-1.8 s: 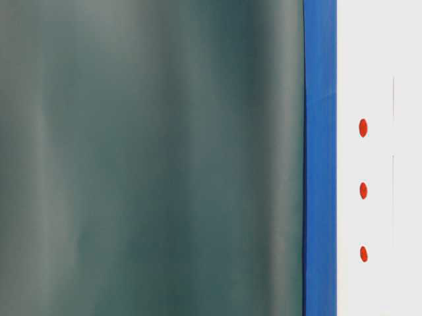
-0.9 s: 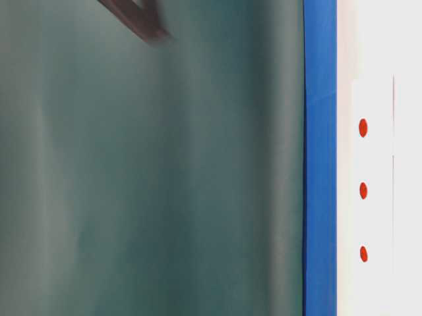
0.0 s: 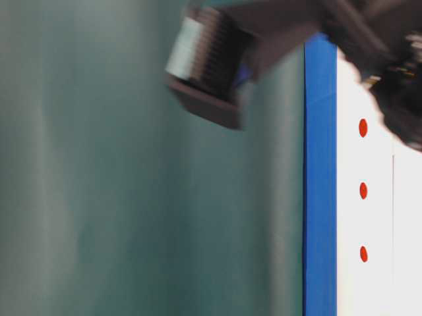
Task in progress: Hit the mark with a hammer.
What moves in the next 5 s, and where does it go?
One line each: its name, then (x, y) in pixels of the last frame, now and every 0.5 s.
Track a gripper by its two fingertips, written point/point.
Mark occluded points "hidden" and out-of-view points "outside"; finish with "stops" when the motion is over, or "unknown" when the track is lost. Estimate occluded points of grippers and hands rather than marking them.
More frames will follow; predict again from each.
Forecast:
wooden mallet: hidden hidden hidden hidden (214, 209) (198, 206) (167, 210) (152, 210) (148, 209) stops
robot's left gripper: outside outside outside outside outside outside outside outside outside outside (122, 277)/(68, 302)
robot's right gripper: outside outside outside (273, 194)/(275, 193) (221, 201)/(224, 198) (218, 195)/(218, 192) (169, 198)/(161, 197) (162, 198)/(151, 198) stops

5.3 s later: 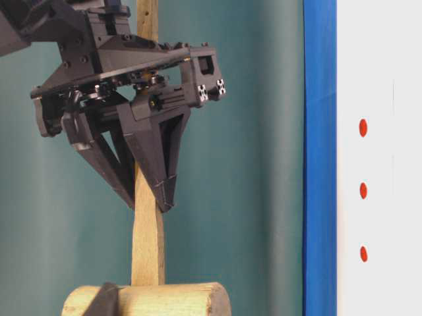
wooden mallet: (148, 207) (151, 208) (160, 210) (187, 211) (191, 211) (191, 211) (193, 210) (200, 199) (204, 186) (199, 178) (226, 178)
robot's left gripper: (120, 276)/(78, 293) (120, 278)/(91, 289) (123, 281)/(96, 292) (137, 283)/(136, 298) (136, 283)/(138, 299) (136, 283)/(138, 299) (134, 283)/(137, 298) (136, 288)/(140, 314) outside outside outside
robot's right gripper: (163, 195)/(153, 194) (164, 194)/(154, 194) (187, 186)/(135, 184) (201, 167)/(164, 169) (231, 169)/(205, 164) (225, 169)/(222, 168) (225, 169)/(223, 168) (228, 166)/(226, 165) (234, 128)/(233, 128) (231, 126)/(229, 125) (243, 127)/(241, 127)

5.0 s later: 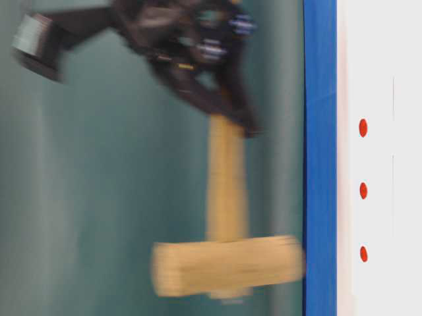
wooden mallet: (227, 178) (216, 169) (210, 157) (222, 137) (235, 117) (255, 98) (281, 80) (307, 63) (194, 80) (201, 129) (210, 177)
robot's right gripper: (246, 127)/(245, 127) (362, 117)/(359, 115) (234, 99)/(233, 98) (289, 68)/(288, 68) (339, 52)/(337, 51) (231, 6)/(231, 6) outside outside outside/(240, 0) (252, 61)/(252, 61) (253, 158)/(252, 157)

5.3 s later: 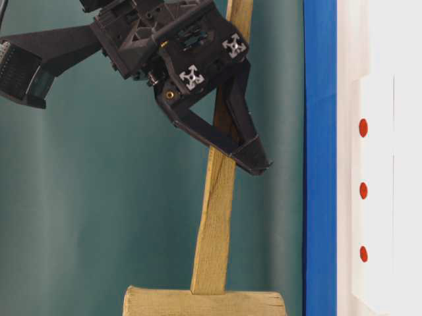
wooden mallet: (215, 207) (215, 207) (215, 207) (215, 207) (218, 208) (231, 206) (231, 205) (249, 204) (244, 203) (239, 203) (243, 200)
robot's left gripper: outside outside (183, 284)/outside (188, 278)/(193, 294) (189, 278)/(194, 294) (191, 279)/(196, 295) (195, 280)/(190, 293) (227, 294)/(185, 284) (221, 293)/(174, 282) (219, 294)/(170, 283) (228, 295)/(182, 281)
robot's right gripper: (252, 165)/(252, 164) (252, 165)/(252, 163) (252, 165)/(252, 163) (253, 165)/(252, 163) (254, 164)/(254, 163) (259, 153)/(252, 137) (247, 128)/(241, 117) (247, 128)/(239, 118) (280, 148)/(257, 137) (287, 160)/(279, 156) (292, 157)/(287, 156)

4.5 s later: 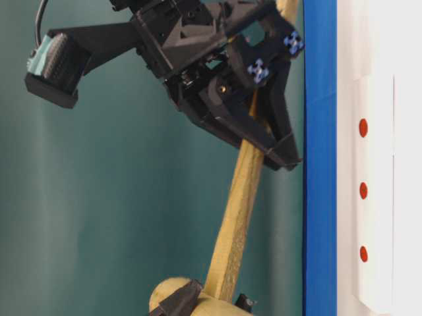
wooden mallet: (239, 203) (243, 200) (249, 201) (243, 182) (248, 168) (308, 179) (367, 191) hidden hidden hidden hidden
robot's left gripper: (219, 294)/(170, 283) (228, 295)/(182, 281) (247, 302)/(171, 277) outside outside outside outside outside stops
robot's right gripper: (287, 159)/(279, 156) (292, 157)/(287, 156) (293, 157)/(289, 155) (271, 96)/(267, 96) (273, 85)/(271, 85) (338, 58)/(333, 60) outside/(414, 54) outside outside outside outside

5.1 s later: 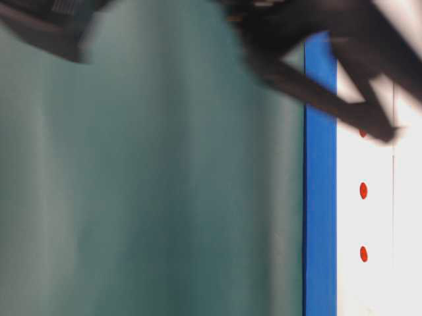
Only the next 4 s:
robot's right gripper: outside (259, 112)/(251, 106) (180, 10)/(191, 21) outside outside outside outside stops

